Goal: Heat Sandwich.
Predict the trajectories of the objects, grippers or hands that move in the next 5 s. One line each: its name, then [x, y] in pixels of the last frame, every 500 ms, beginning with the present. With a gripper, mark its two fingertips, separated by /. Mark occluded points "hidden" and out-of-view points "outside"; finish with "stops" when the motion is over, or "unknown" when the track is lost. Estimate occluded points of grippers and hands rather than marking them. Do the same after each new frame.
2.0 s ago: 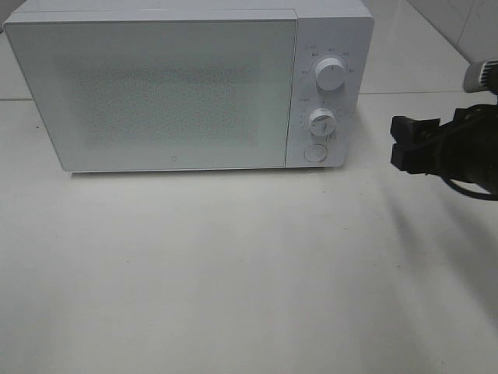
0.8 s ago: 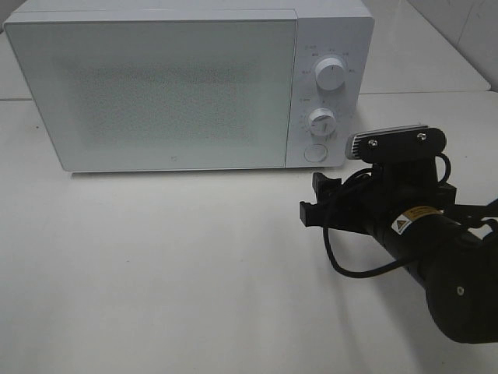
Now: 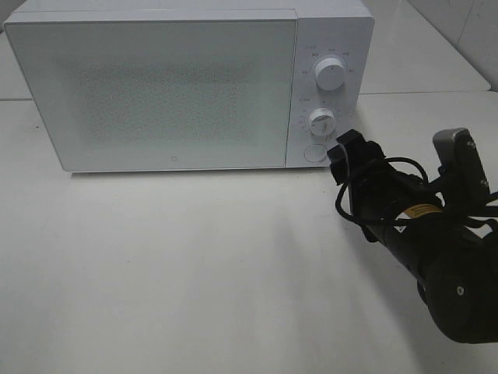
white microwave door: [161, 94] [161, 94] [161, 94] [161, 94] [161, 94] [161, 94] [161, 94] [161, 96] [135, 142] [87, 170] [75, 173]
right gripper: [339, 164]/[342, 168] [345, 169]/[347, 173] [341, 178]/[342, 183] [330, 172]/[332, 176] [319, 162]/[321, 166] [314, 155]/[315, 158] [316, 151]/[317, 155] [314, 150]/[316, 153] [313, 150]/[315, 153] stops

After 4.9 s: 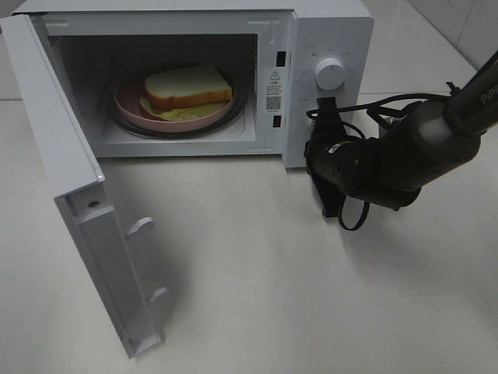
right gripper: [310, 148]/[312, 152] [307, 157]/[309, 161] [303, 165]/[306, 169] [274, 168]/[278, 161] [299, 246]/[296, 241] [312, 259]/[309, 254] [326, 273]/[323, 268] [324, 245]/[321, 241] [296, 185]/[293, 182] [253, 178]/[251, 173] [226, 164]/[223, 157]

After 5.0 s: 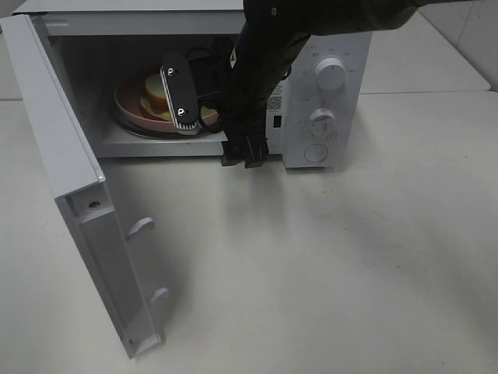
pink plate: [175, 99] [175, 99] [175, 99] [179, 99] [183, 101] [186, 105] [187, 108] [185, 113] [189, 122] [208, 138] [235, 154]
sandwich: [186, 93] [186, 93] [186, 93] [189, 94] [193, 97] [196, 101] [199, 104] [197, 109] [202, 118] [220, 133] [247, 148]
right gripper: [226, 164]/[223, 157] [204, 153]/[205, 134] [196, 142]/[198, 118] [198, 134]/[198, 121] [200, 132]/[200, 126] [202, 138]/[202, 132] [205, 144]/[205, 138] [211, 151]/[212, 144] [229, 159]/[230, 152] [255, 174]/[258, 166] [293, 190]/[295, 182]

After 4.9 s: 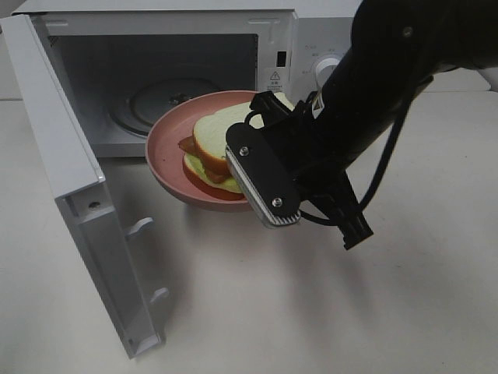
pink plate: [228, 150] [262, 168] [299, 183] [346, 193] [397, 189] [458, 176] [496, 180] [496, 183] [496, 186] [496, 198] [496, 211]
sandwich: [240, 145] [274, 162] [311, 178] [357, 189] [407, 186] [440, 174] hidden hidden hidden hidden hidden
right gripper: [284, 187]/[286, 178] [329, 204]/[332, 195] [376, 221]/[379, 211] [428, 234]/[431, 224] [475, 229]/[477, 219] [496, 213]/[496, 203] [496, 215]/[496, 206] [493, 214]/[496, 205] [490, 212]/[496, 204] [485, 215]/[492, 208] [485, 221]/[492, 214]

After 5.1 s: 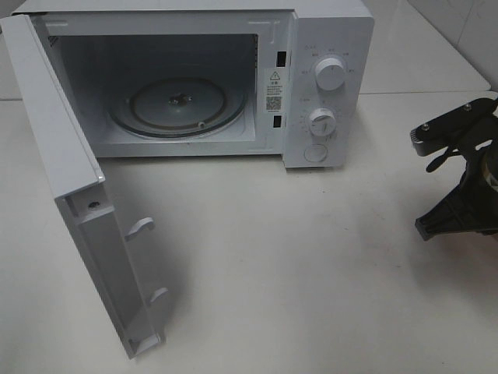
pink plate: [496, 213] [496, 226] [496, 236] stops
right gripper: [485, 223]/[492, 216] [473, 238]/[481, 231] [463, 250]/[473, 243] [458, 251]/[478, 240] [443, 245]/[480, 234] [442, 243]/[481, 236] [458, 240]/[489, 237] [479, 238]/[496, 235] outside outside outside

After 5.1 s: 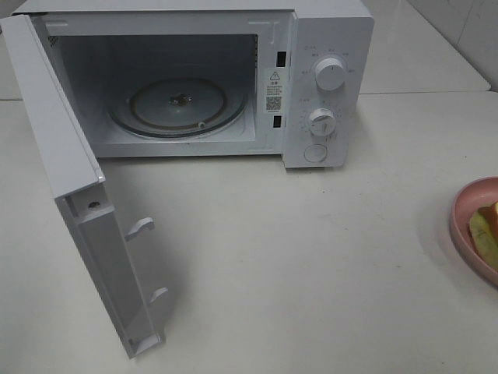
white microwave door: [75, 173] [75, 173] [75, 173] [75, 173] [75, 173] [75, 173] [75, 173] [92, 162] [122, 143] [151, 124] [159, 110]
left gripper: outside outside outside outside outside outside outside outside outside [109, 104]/[124, 150] [151, 90]/[174, 131]

